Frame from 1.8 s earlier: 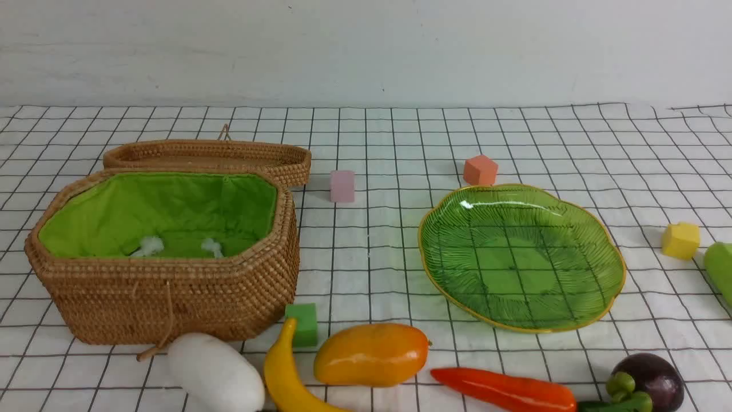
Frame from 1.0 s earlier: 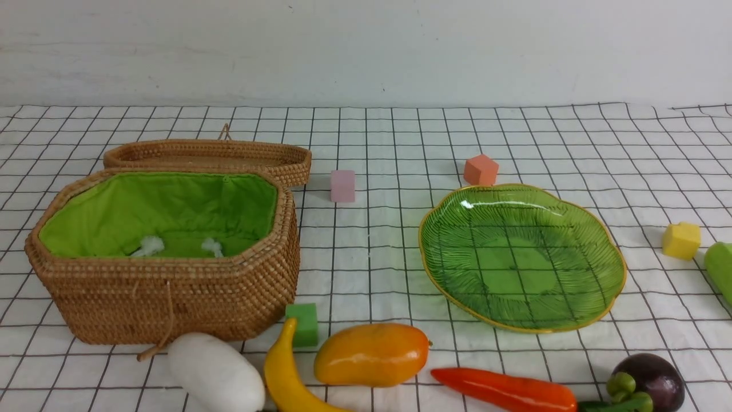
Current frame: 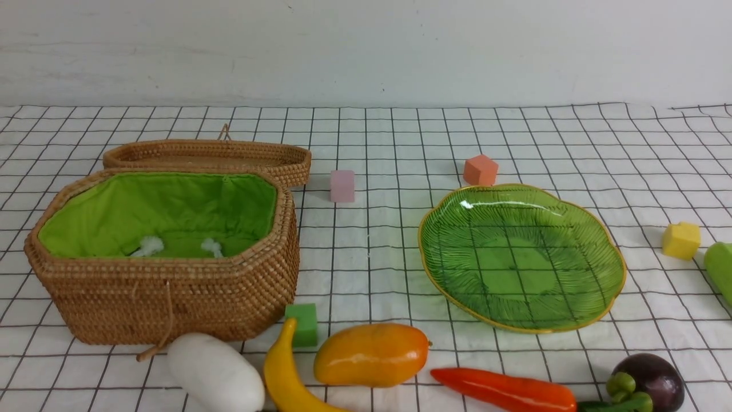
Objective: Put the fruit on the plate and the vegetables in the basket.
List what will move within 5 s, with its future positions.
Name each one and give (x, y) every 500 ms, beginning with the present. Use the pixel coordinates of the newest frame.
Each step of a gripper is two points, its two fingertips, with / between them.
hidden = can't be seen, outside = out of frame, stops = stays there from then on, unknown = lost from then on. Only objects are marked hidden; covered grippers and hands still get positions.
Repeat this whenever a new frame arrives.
white radish: (216, 374) (216, 374) (216, 374) (216, 374) (215, 375) (214, 375) (215, 390) (169, 399) (149, 403) (158, 398) (148, 197)
dark purple mangosteen: (646, 383) (646, 383) (646, 383) (646, 383) (646, 383) (646, 383) (646, 383) (646, 383) (646, 383) (646, 383) (621, 375)
robot's left gripper: outside outside outside outside (110, 315)/(157, 304) (151, 367)/(217, 328) (183, 387)/(234, 360) (131, 288)/(131, 288) (69, 306)/(103, 298) outside (142, 266)/(202, 247)

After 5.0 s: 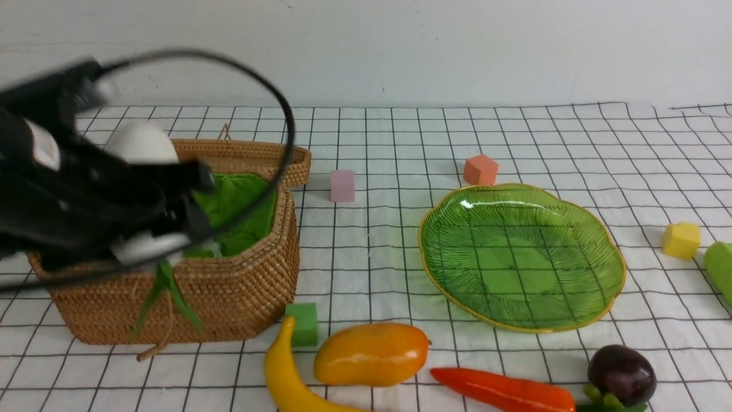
white radish: (148, 197) (141, 166) (163, 244) (171, 255) hidden hidden (172, 254) stops
orange mango: (372, 355) (372, 355) (372, 355) (372, 355) (372, 355) (400, 340) (382, 164) (174, 118) (313, 159) (428, 184) (525, 208)
robot's left gripper: (142, 266)/(202, 247) (127, 195)/(178, 175) (120, 143)/(187, 130) (109, 205)/(118, 203) (335, 286)/(390, 333) (367, 353)/(399, 387) (343, 196)/(386, 222) (140, 156)/(191, 171) (289, 200)/(331, 211) (462, 228)/(511, 243) (413, 144)/(466, 162)

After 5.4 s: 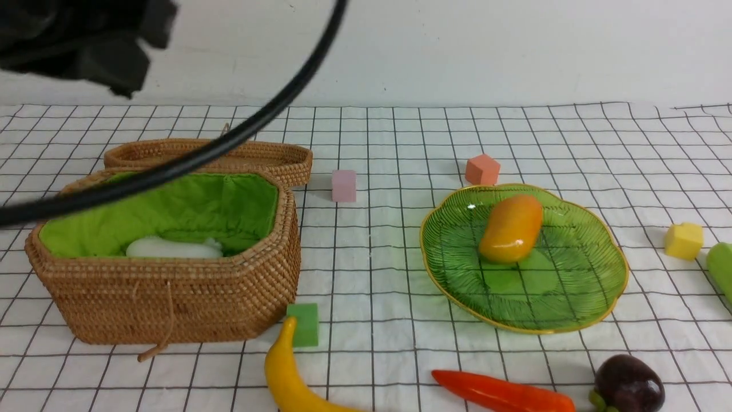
yellow banana: (296, 383) (296, 383) (296, 383) (296, 383) (307, 386) (369, 343) (472, 255) (506, 271) stops
red-orange carrot: (512, 395) (512, 395) (512, 395) (512, 395) (512, 395) (512, 395) (512, 395) (512, 395) (512, 395) (511, 390) (288, 215)
robot's left gripper: (126, 83)/(126, 83) (11, 378)/(11, 378) outside outside outside outside outside outside outside outside outside
robot's right gripper: outside outside (546, 343)/(570, 324) outside/(357, 365) outside/(336, 404) (374, 337)/(389, 312) (449, 271)/(467, 258) (449, 262)/(486, 237) (492, 411)/(505, 370) outside/(504, 390) (196, 166)/(218, 146)

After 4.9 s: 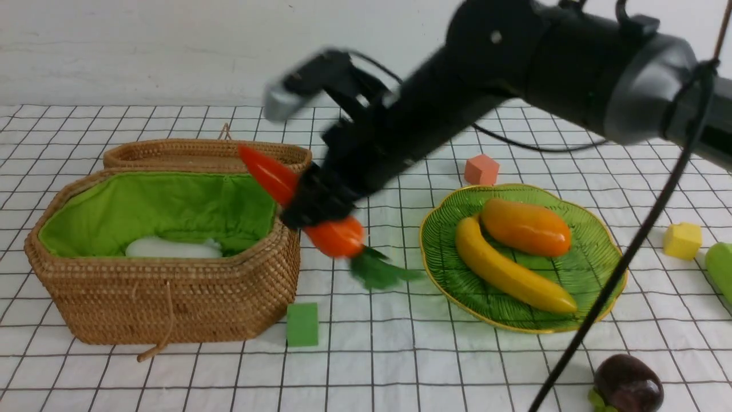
red-orange carrot: (313, 211) (217, 229) (194, 239) stops
green gourd: (724, 274) (724, 274) (724, 274) (724, 274) (689, 263) (424, 186) (195, 130) (200, 215) (201, 237) stops
dark purple mangosteen: (627, 385) (627, 385) (627, 385) (627, 385) (627, 385) (627, 385) (627, 385) (627, 385) (627, 385) (627, 386) (602, 285)
robot's right gripper: (298, 234)/(314, 213) (154, 206)/(190, 176) (433, 128)/(471, 101) outside (720, 305)/outside (564, 25)/(594, 31) (159, 174)/(192, 157) (200, 193)/(247, 167) (577, 221)/(629, 198) (617, 383)/(676, 369) (565, 367)/(614, 357)

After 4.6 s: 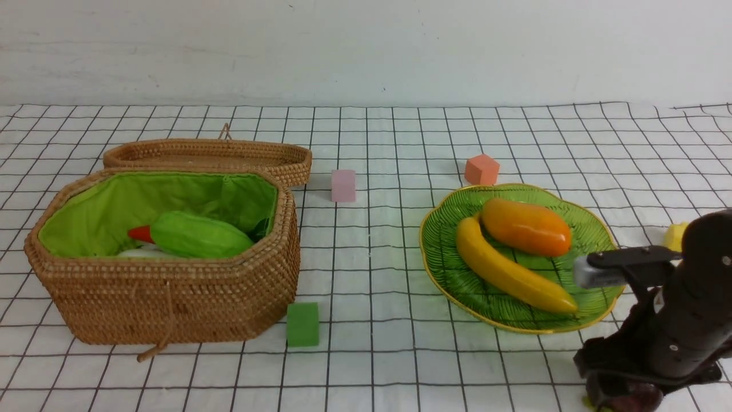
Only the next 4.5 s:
dark purple mangosteen: (627, 387) (592, 249) (564, 224) (543, 264) stops
robot's right gripper: (593, 400)/(650, 390) (559, 266)/(610, 259) (548, 250)/(600, 247) (693, 129)/outside outside outside outside stops

